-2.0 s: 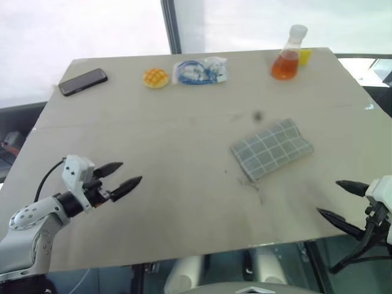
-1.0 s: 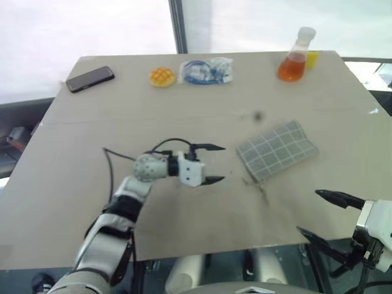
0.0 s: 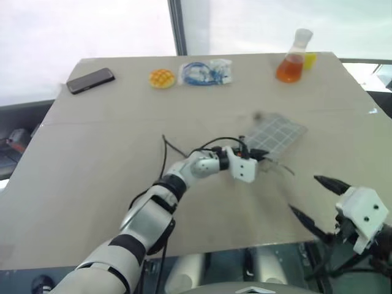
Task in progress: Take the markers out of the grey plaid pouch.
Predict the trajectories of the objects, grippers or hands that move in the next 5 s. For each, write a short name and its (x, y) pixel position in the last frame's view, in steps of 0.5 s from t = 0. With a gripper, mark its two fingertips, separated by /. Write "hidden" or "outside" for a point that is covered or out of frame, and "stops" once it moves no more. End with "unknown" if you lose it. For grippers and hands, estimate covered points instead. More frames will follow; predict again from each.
grey plaid pouch: (271, 137) (265, 132) (260, 135) (260, 141) (268, 146) (259, 157) (255, 158) (253, 157) (248, 149) (246, 151) (239, 152)
left gripper: (269, 152)/(266, 157) (255, 137)/(252, 143) (250, 142)/(247, 148) (249, 149)/(246, 155) (246, 151)/(242, 157) (225, 150)/(228, 157) (222, 156)/(225, 162) (219, 151)/(224, 156) (222, 142)/(226, 148) (218, 146)/(222, 151) (213, 149)/(216, 155)
right gripper: (314, 176)/(288, 205) (283, 152)/(266, 164) (271, 151)/(257, 166) (270, 154)/(269, 157) (289, 150)/(286, 153) (312, 154)/(311, 157) (279, 149)/(277, 152) (272, 149)/(271, 153) (262, 153)/(259, 156) (269, 140)/(268, 144) (249, 145)/(247, 150)

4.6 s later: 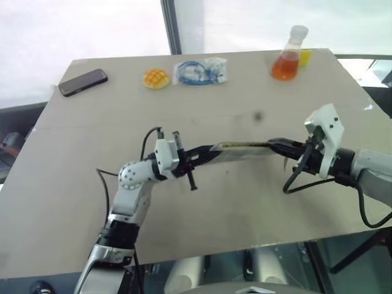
grey plaid pouch: (246, 152) (237, 152) (227, 152) (219, 148) (226, 148) (232, 144) (229, 145) (228, 144) (226, 147) (222, 147) (217, 145)
green highlighter marker: hidden hidden hidden hidden hidden (290, 99) (325, 143) (316, 142) (315, 142) (312, 140) (309, 140)
left gripper: (218, 146)/(222, 151) (211, 150)/(215, 156) (206, 153)/(209, 160) (204, 153)/(208, 160) (199, 146)/(204, 152) (202, 140)/(206, 145) (200, 142)/(203, 145) (199, 141)/(203, 145) (199, 139)/(203, 143) (202, 145)/(206, 151) (200, 152)/(205, 158)
right gripper: (268, 140)/(267, 144) (244, 147)/(243, 151) (220, 151)/(219, 156) (208, 147)/(207, 152) (229, 140)/(229, 145) (278, 106)/(276, 111) (325, 140)/(322, 145) (274, 136)/(271, 142) (231, 138)/(229, 142) (214, 144)/(212, 149) (208, 145)/(206, 151)

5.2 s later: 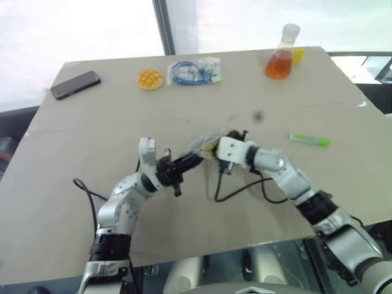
grey plaid pouch: (215, 144) (221, 139) (222, 153) (221, 167) (213, 155) (204, 150) (208, 143) (211, 137) (214, 136) stops
black and red marker: hidden (225, 141) hidden hidden hidden hidden (227, 147) (227, 142) (226, 139) (232, 138) (248, 138)
left gripper: (198, 153)/(203, 159) (196, 145)/(201, 150) (195, 148)/(199, 153) (194, 162)/(198, 167) (194, 161)/(198, 167) (191, 157)/(195, 164) (193, 150)/(197, 155) (192, 142)/(196, 147) stops
right gripper: (207, 144)/(206, 151) (229, 138)/(228, 143) (223, 150)/(222, 155) (215, 164)/(214, 169) (200, 154)/(199, 160) (193, 149)/(192, 155) (214, 146)/(213, 151) (230, 137)/(230, 141) (230, 133)/(228, 138) (234, 136)/(232, 143) (258, 141)/(255, 148)

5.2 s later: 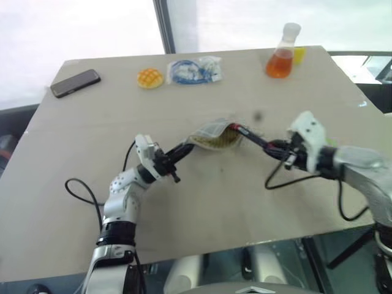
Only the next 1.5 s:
grey plaid pouch: (213, 134) (195, 121) (150, 123) (124, 132)
black and red marker: (254, 138) (297, 158) (293, 162) (286, 163)
left gripper: (190, 142)/(194, 146) (171, 129)/(176, 132) (134, 135)/(139, 138) (118, 136)/(138, 157)
right gripper: (268, 143)/(264, 149) (306, 162)/(302, 168) (298, 155)/(284, 170) (262, 157)/(251, 175)

